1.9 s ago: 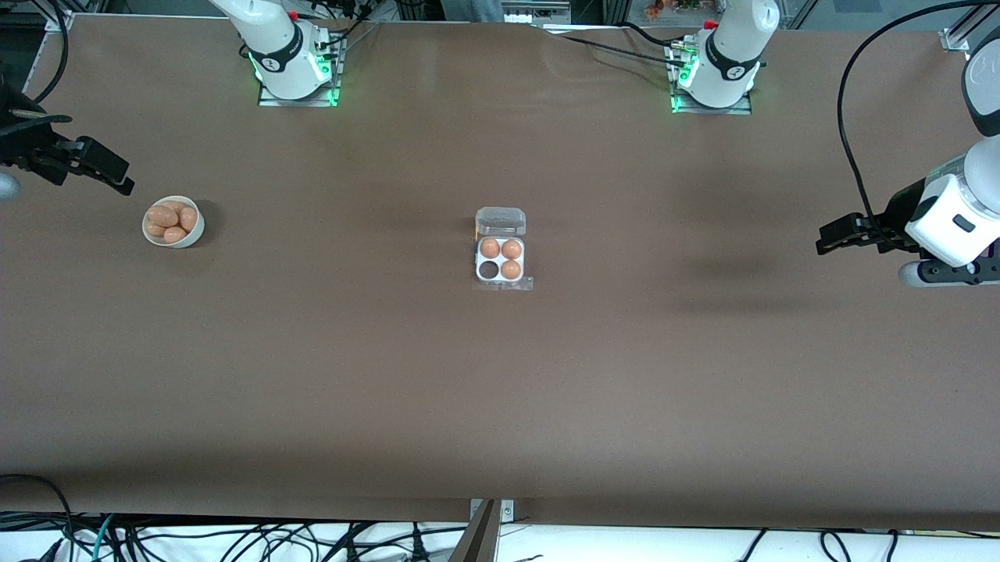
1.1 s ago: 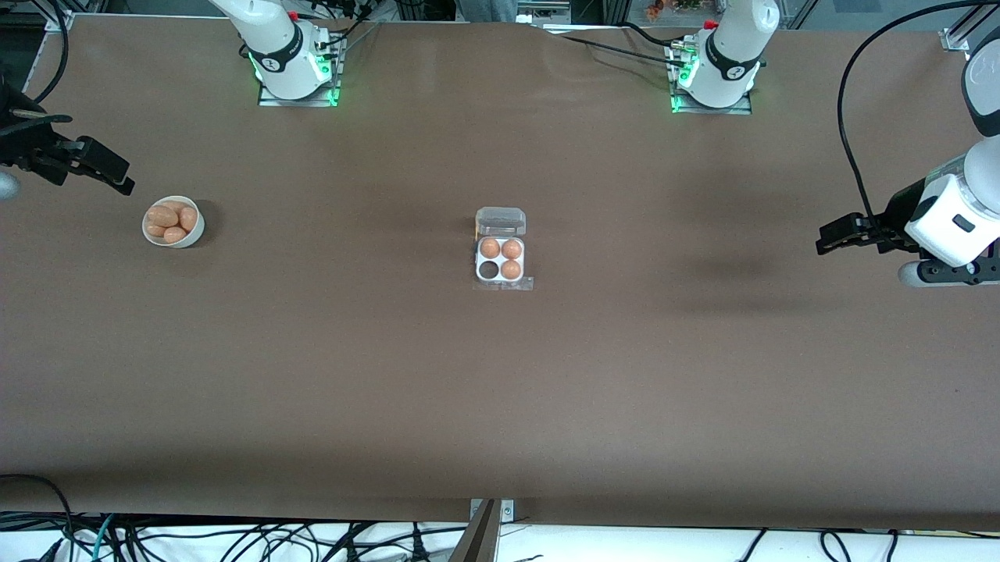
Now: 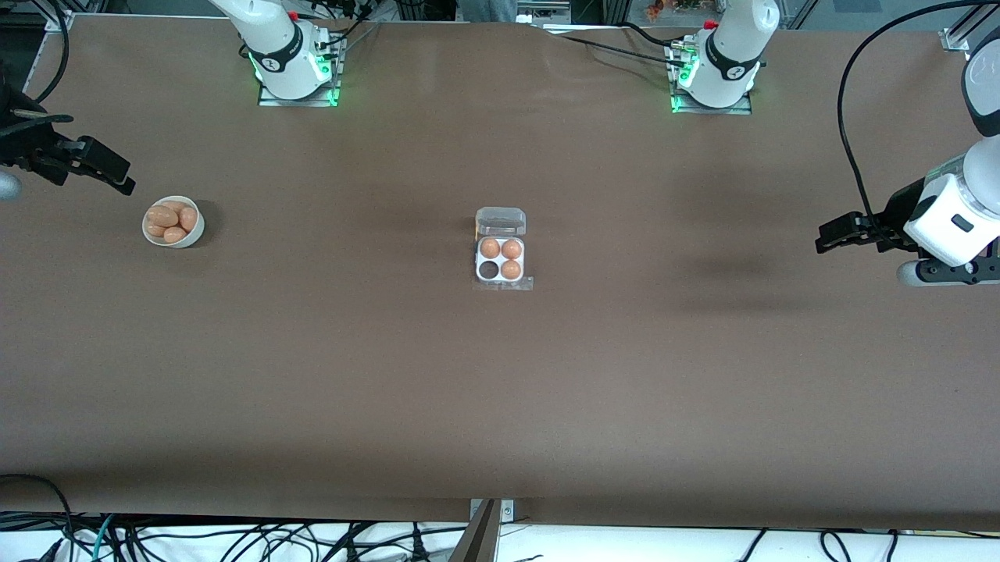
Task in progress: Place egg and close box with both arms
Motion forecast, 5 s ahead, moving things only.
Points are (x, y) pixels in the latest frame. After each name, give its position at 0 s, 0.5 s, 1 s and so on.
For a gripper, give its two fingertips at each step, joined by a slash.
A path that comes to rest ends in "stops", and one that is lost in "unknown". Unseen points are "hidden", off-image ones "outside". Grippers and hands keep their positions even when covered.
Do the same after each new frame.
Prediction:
robot's right gripper: (66, 180)/(128, 189) (67, 180)/(128, 190) (96, 198)/(155, 207) (117, 235)/(168, 243) (118, 231)/(162, 233) (135, 222)/(176, 219) (139, 219)/(176, 216) (149, 217)/(174, 215) stops

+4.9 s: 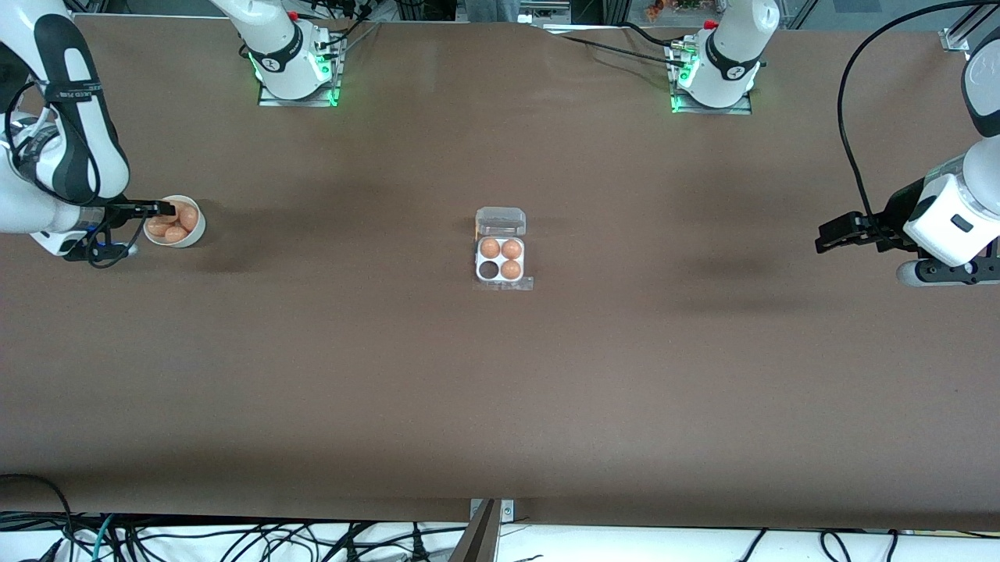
brown egg: (162, 217) (177, 211) (279, 224) (381, 237) (463, 249) (486, 261) (489, 260) (492, 259) (493, 257) (490, 262) (489, 268)
robot's left gripper: (820, 247)/(876, 245) (820, 247)/(876, 245) (819, 246)/(875, 245) (819, 247)/(875, 245) (819, 247)/(875, 245) (818, 247)/(874, 246) (819, 249)/(861, 248) (810, 249)/(833, 248) (771, 245)/(790, 244) (761, 242)/(776, 241) (708, 224)/(718, 224)
robot's right gripper: (152, 212)/(171, 211) (167, 218)/(185, 218) (257, 237)/(275, 241) (371, 238)/(389, 246) (457, 246)/(474, 256) (477, 261)/(492, 273) (481, 265)/(496, 277) (483, 261)/(498, 274) (483, 252)/(498, 264) (481, 253)/(496, 266) (472, 255)/(502, 280)

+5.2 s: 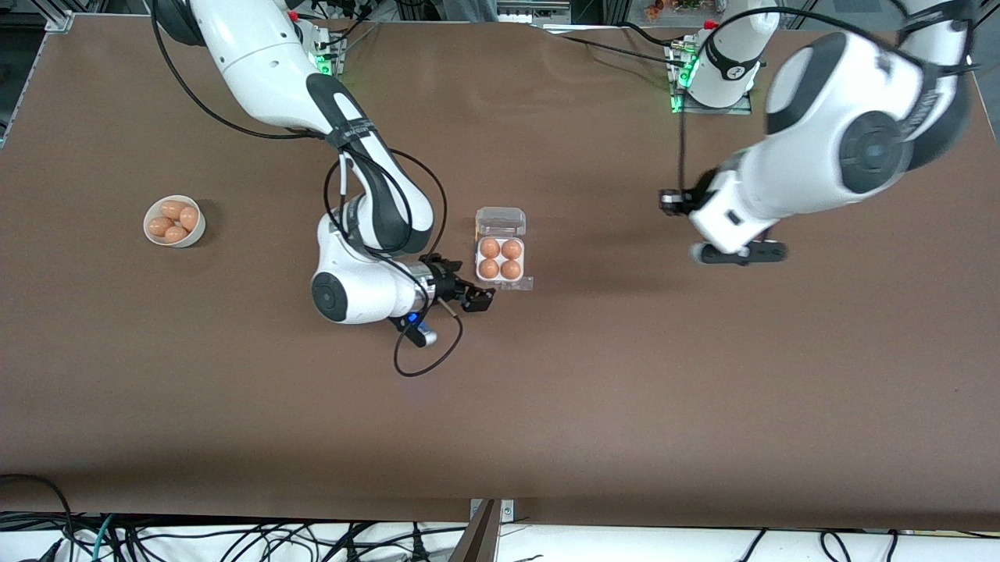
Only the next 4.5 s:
robot's left gripper: (670, 209)/(678, 209) (577, 177)/(583, 176) (535, 161)/(540, 160) (498, 167)/(500, 167) (498, 194)/(499, 194) (508, 242)/(509, 242) (593, 267)/(627, 259) (718, 299)/(775, 278) (870, 267)/(934, 257) (811, 239)/(870, 235)
robot's right gripper: (461, 266)/(492, 291) (381, 279)/(415, 306) (307, 279)/(350, 296) (211, 245)/(264, 249) (99, 160)/(164, 165) (59, 162)/(125, 171) (60, 178)/(125, 186) (63, 179)/(127, 187) (71, 185)/(134, 193) (72, 186)/(135, 193)

